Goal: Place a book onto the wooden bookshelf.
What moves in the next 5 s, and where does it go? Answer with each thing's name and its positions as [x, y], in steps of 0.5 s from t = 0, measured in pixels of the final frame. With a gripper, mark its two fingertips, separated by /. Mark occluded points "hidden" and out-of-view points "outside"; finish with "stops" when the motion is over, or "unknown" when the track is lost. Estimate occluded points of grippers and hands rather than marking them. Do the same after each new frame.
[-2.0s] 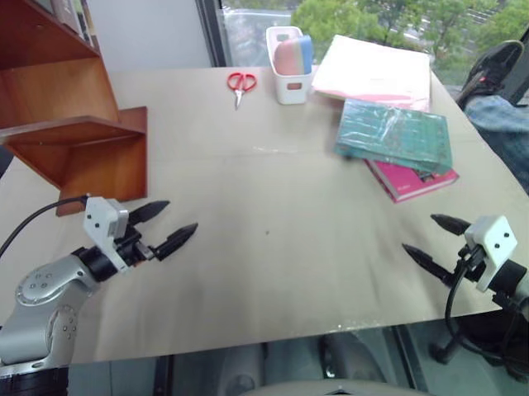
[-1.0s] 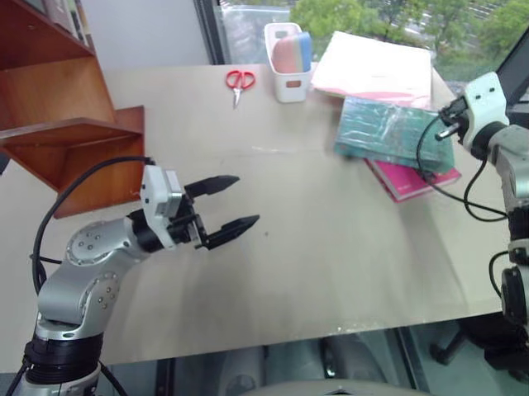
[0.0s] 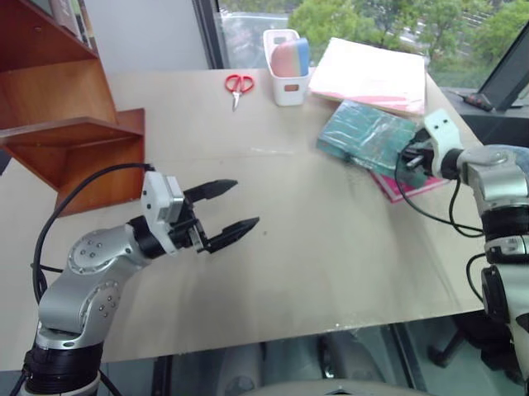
teal plastic-wrapped book: [379, 143] [379, 140] [379, 140] [371, 139] [369, 141] [367, 142] [367, 142] [368, 141] [372, 148] stops
pink hardcover book: [404, 158] [404, 158] [404, 158] [390, 156] [384, 158] [381, 158] [381, 158] [382, 155] [383, 163] stops
left gripper: [238, 181]/[260, 218] [240, 173]/[260, 209] [238, 175]/[260, 209] [239, 177]/[260, 212] [240, 173]/[262, 208] [243, 174]/[264, 208] [246, 179]/[267, 212] [245, 179]/[266, 212] [245, 176]/[266, 210] [248, 176]/[269, 210] [253, 177]/[274, 211]
right gripper: [403, 154]/[405, 150] [480, 139]/[483, 135] [447, 159]/[450, 154] [431, 170]/[433, 167] [425, 195]/[427, 191] [409, 195]/[412, 191] [400, 194]/[402, 191] [402, 190]/[405, 186] [375, 234]/[377, 230] [372, 216]/[374, 212] [376, 162]/[378, 158]

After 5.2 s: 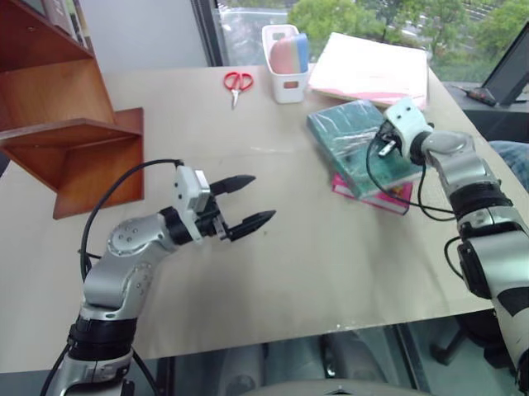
teal plastic-wrapped book: [369, 149] [361, 166] [363, 173] [368, 172] [368, 172] [368, 171] [369, 170] [353, 153] [315, 113] [260, 69] [137, 77]
left gripper: [255, 177]/[276, 211] [258, 181]/[278, 214] [267, 184]/[285, 213] [288, 181]/[302, 205] [325, 179]/[326, 199] [348, 178]/[341, 193] [347, 178]/[341, 188] [332, 167]/[325, 175] [297, 144]/[287, 145] [222, 91]/[215, 83] [100, 91]/[94, 73]
right gripper: [377, 140]/[379, 137] [365, 163]/[367, 159] [372, 196]/[386, 178] [388, 237]/[423, 203] [390, 248]/[430, 215] [389, 253]/[431, 222] [386, 249]/[428, 219] [384, 235]/[423, 204] [373, 210]/[406, 175] [356, 192]/[379, 155] [338, 180]/[355, 140]

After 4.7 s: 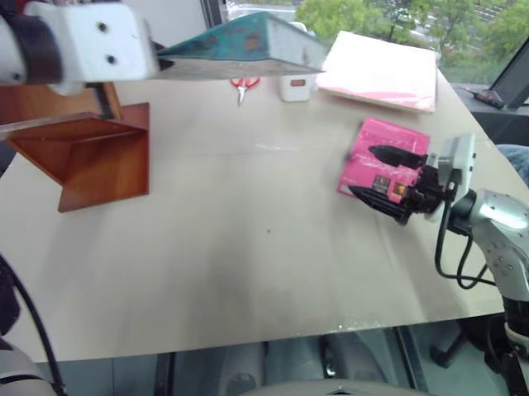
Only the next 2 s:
teal plastic-wrapped book: [231, 52] [74, 93] [81, 102] [82, 100] [85, 99]
left gripper: [187, 64]/[182, 51] [41, 110]/[35, 87] [47, 115]/[40, 97] [64, 122]/[51, 88] [145, 130]/[106, 65]
right gripper: [348, 186]/[368, 148] [331, 176]/[347, 134] [317, 152]/[333, 105] [315, 149]/[330, 102] [323, 169]/[333, 124]

